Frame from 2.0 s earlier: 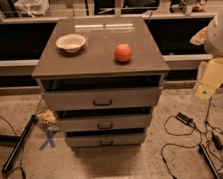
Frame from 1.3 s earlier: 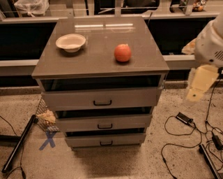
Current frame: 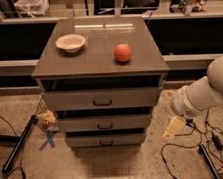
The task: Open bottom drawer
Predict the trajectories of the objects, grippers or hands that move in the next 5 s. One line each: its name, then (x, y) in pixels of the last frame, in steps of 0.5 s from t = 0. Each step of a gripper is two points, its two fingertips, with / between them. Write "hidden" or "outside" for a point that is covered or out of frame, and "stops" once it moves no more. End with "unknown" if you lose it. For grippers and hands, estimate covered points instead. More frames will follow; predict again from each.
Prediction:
robot gripper with tan fingers: (163, 92)/(164, 140) (146, 108)/(150, 158) (139, 118)/(143, 168) (135, 122)/(137, 171) (124, 128)/(126, 174) (113, 133)/(115, 176) (108, 135)/(110, 176) (110, 133)/(113, 171) (116, 134)/(119, 169) (118, 133)/(121, 168) (122, 132)/(124, 166)

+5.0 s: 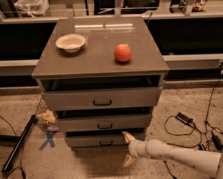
robot gripper with tan fingers: (122, 132)/(124, 166) (125, 128)/(126, 159) (127, 128)/(128, 158) (128, 129)/(130, 159) (128, 130)/(131, 159) (128, 130)/(132, 158) (130, 129)/(132, 156) (130, 129)/(131, 152) (128, 129)/(130, 147) (129, 134)/(130, 150) (130, 139)/(132, 153)

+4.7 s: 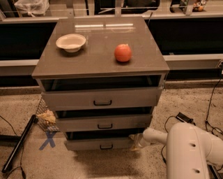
grey bottom drawer with black handle: (105, 141) (105, 143) (106, 144) (106, 144) (106, 144) (106, 144) (106, 144) (106, 146) (106, 150) stops
robot gripper with tan fingers: (129, 136)/(131, 150) (130, 140)/(132, 154) (130, 139)/(133, 157) (130, 137)/(134, 160) (130, 134)/(134, 163) (129, 137)/(133, 163) (129, 140)/(132, 162) (130, 145)/(133, 164) (133, 153)/(137, 172) (138, 151)/(144, 176) (144, 150)/(151, 178)

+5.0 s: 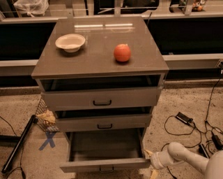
grey bottom drawer with black handle: (106, 152) (106, 152) (106, 152) (106, 152) (106, 152) (106, 152) (106, 152) (106, 152) (106, 153) (106, 155) (106, 157)
robot gripper with tan fingers: (144, 150)/(151, 178) (137, 145)/(144, 177) (133, 147)/(138, 170) (131, 153)/(132, 160) (128, 154)/(128, 156) (124, 153)/(125, 155) (120, 152)/(121, 155) (117, 153)/(118, 156) (118, 156)/(118, 159) (121, 160)/(121, 163) (123, 163)/(124, 166)

